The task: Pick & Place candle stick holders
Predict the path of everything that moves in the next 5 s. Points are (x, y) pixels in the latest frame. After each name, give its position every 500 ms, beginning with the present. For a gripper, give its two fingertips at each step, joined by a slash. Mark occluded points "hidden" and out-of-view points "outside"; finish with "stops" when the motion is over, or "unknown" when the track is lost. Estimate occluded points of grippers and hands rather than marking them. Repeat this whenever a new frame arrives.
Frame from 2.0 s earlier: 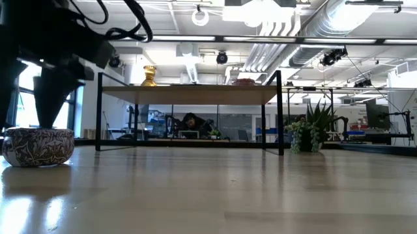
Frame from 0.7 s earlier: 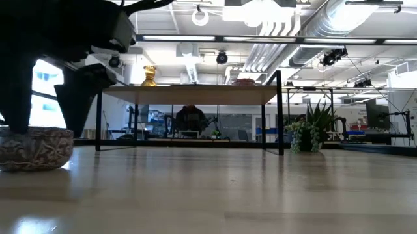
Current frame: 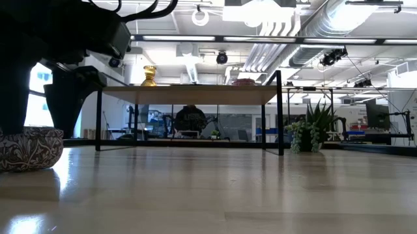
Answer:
dark floral patterned tin: (20, 150) (17, 147) (14, 144) (11, 142) (76, 44) (136, 15) (181, 40) (204, 66) (206, 80) (207, 85) (208, 85)
robot's left gripper: (64, 139)/(13, 135) (49, 158)/outside (47, 159)/outside (45, 145)/outside (97, 40)/(63, 20) (160, 24)/(150, 12) (199, 48)/(195, 42) (215, 72)/(211, 71) (214, 85)/(209, 86) (215, 83)/(210, 87) (221, 13)/(217, 6)

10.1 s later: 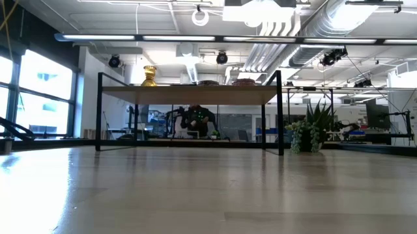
gold ribbed candlestick holder: hidden hidden hidden (84, 20) (157, 10) (148, 46) (141, 73) (139, 74) stops
robot's left gripper: outside outside outside outside (158, 6)/outside (144, 51)/(145, 46) (142, 70)/(144, 66) (141, 72)/(143, 69) (140, 73)/(143, 69) (136, 73)/(142, 68) (135, 58)/(142, 51)

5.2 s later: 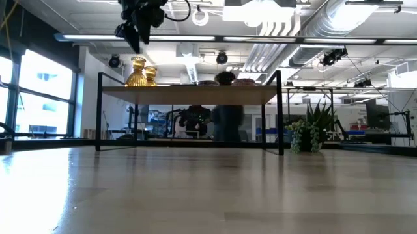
robot's left gripper: (140, 51)/(149, 42) (150, 31)/(152, 17) (146, 10)/outside (141, 1)/outside (143, 3)/outside (146, 5)/outside (146, 5)/outside (147, 5)/outside (144, 22)/(136, 11) (146, 25)/(138, 17) (148, 24)/(140, 16)

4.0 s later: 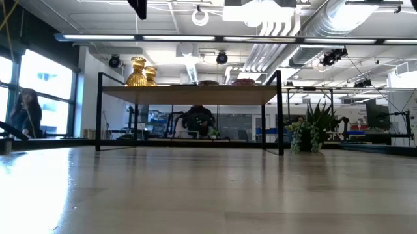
blue patterned tin: hidden hidden hidden hidden hidden hidden (241, 42) (233, 61) (229, 73) (227, 79) (227, 79)
robot's left gripper: (144, 22)/(136, 11) (146, 25)/(138, 17) (148, 24)/(140, 16) (139, 21)/(132, 10) outside outside outside outside outside outside outside
robot's right gripper: outside outside outside outside outside (263, 5)/(275, 16) (236, 44)/(249, 51) (231, 71)/(243, 77) (227, 73)/(242, 79) (217, 58)/(232, 65) outside/(246, 6)

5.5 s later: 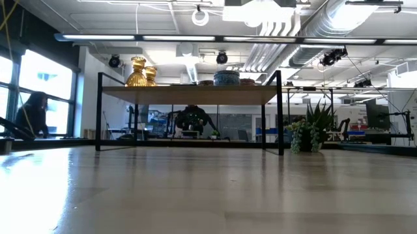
robot's left gripper: outside (175, 14)/(182, 6) (182, 47)/(186, 47) (188, 45)/(190, 44) (186, 47)/(186, 44) (186, 47)/(186, 43) (186, 47)/(186, 43) (187, 46)/(187, 42) (225, 22)/outside outside outside

